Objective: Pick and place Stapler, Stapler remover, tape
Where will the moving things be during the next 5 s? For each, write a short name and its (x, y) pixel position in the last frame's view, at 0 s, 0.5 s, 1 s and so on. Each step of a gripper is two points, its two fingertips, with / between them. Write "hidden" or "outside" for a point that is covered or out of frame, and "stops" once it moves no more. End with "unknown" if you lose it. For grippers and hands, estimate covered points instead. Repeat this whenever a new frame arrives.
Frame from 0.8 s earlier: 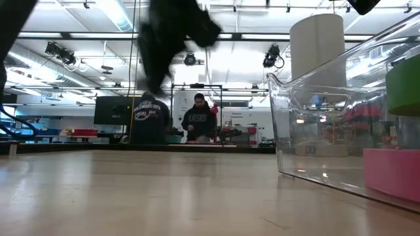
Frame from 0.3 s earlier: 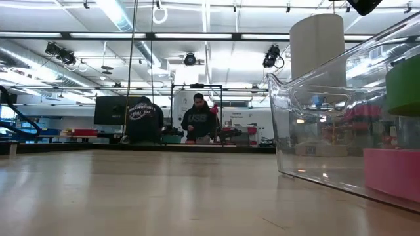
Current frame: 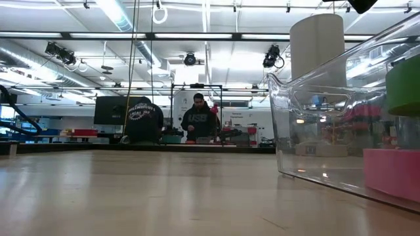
robot's left gripper: outside outside outside (143, 9)/(157, 11) (234, 59)/(260, 47) (248, 63)/(271, 47) outside outside (154, 27)/outside (123, 43)/(115, 10) (116, 49)/(106, 16)
robot's right gripper: outside outside outside outside outside outside outside (328, 0)/(331, 12) (343, 28)/(348, 38) (331, 57)/(338, 63) (324, 53)/(329, 59)

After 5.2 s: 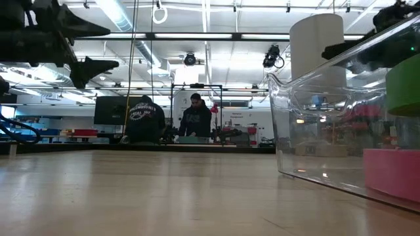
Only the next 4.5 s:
robot's left gripper: (118, 62)/(110, 32) (117, 70)/(111, 42) (117, 70)/(111, 42) (113, 59)/(89, 40) (108, 55)/(75, 33) (108, 49)/(73, 26) stops
robot's right gripper: (324, 50)/(321, 55) (337, 57)/(327, 63) (340, 53)/(328, 62) stops

